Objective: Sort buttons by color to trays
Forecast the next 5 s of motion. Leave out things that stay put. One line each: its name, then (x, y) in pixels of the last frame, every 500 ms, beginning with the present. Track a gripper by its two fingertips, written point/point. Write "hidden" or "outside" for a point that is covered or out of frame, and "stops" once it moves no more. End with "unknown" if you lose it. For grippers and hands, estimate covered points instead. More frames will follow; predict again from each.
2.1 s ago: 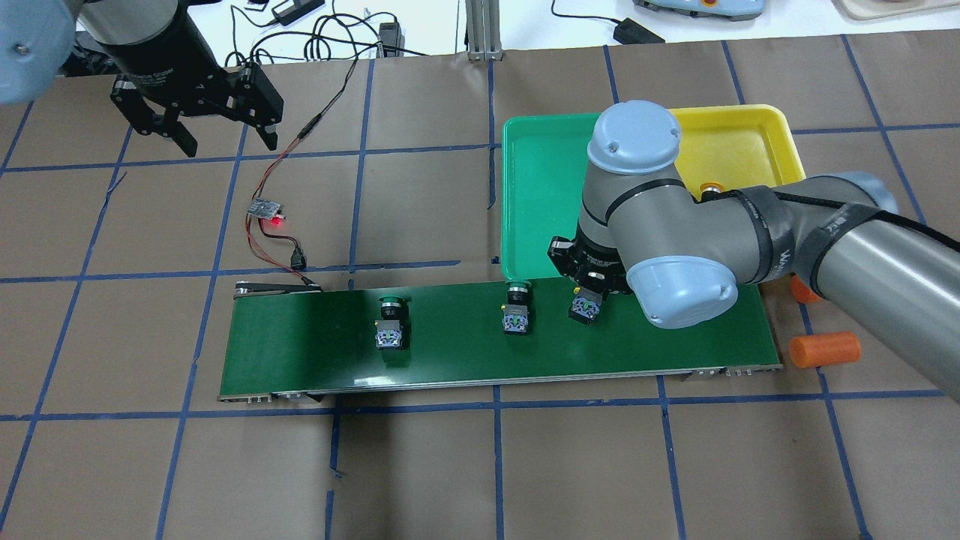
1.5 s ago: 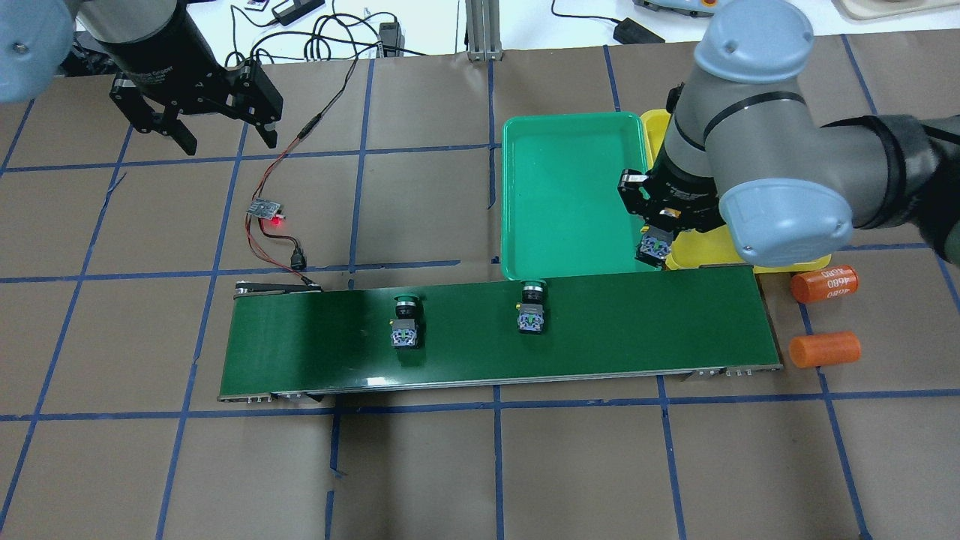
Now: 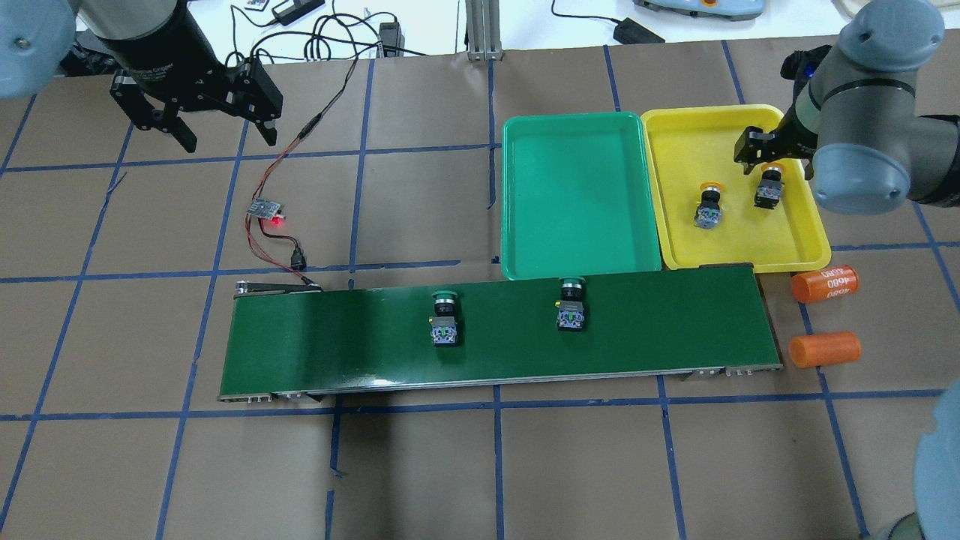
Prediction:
green-capped push button: (571, 305) (584, 303) (597, 303) (609, 301) (622, 301) (636, 300) (643, 286) (637, 243) (624, 189) (597, 218) (586, 237)
green-capped push button: (444, 320) (457, 318) (469, 318) (482, 316) (494, 315) (508, 314) (521, 314) (534, 313) (546, 312) (558, 311) (571, 310)
robot's right gripper: (753, 167)/(803, 172) (727, 165)/(793, 178) (675, 214)/(746, 230) (627, 276)/(695, 290) (612, 293)/(675, 306) (611, 305)/(663, 315) (629, 307)/(656, 312) (624, 228)/(652, 234) (611, 180)/(637, 183) (596, 213)/(636, 210) (595, 225)/(655, 225)

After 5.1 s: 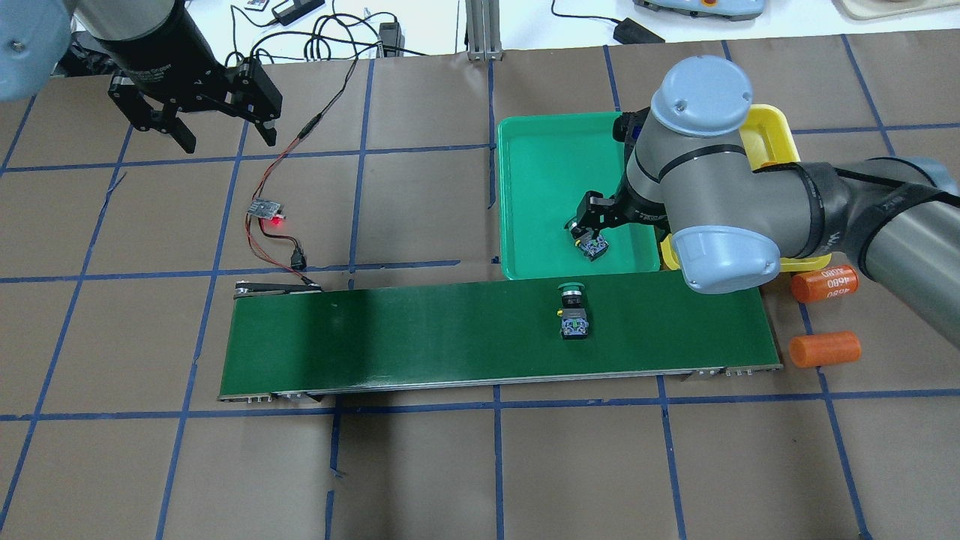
green-capped push button: (573, 310) (585, 309) (598, 309) (611, 309) (620, 295) (611, 264) (578, 232) (544, 200) (521, 179) stops
robot's right gripper: (596, 231)/(657, 233) (579, 257)/(640, 265) (578, 294)/(638, 300) (583, 303)/(641, 309) (607, 308)/(639, 312) (600, 235)/(629, 238) (573, 163)/(601, 167) (557, 151)/(596, 156) (552, 149)/(612, 156) (587, 191)/(651, 199) (650, 233)/(727, 241)

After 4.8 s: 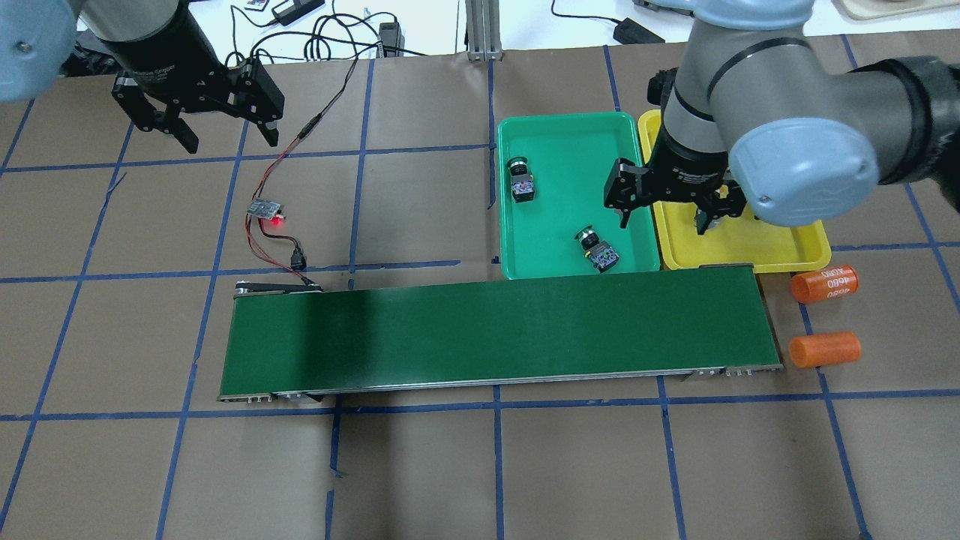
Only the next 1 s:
robot's right gripper: (624, 220)/(694, 226) (667, 239)/(749, 247) (673, 238)/(756, 246)

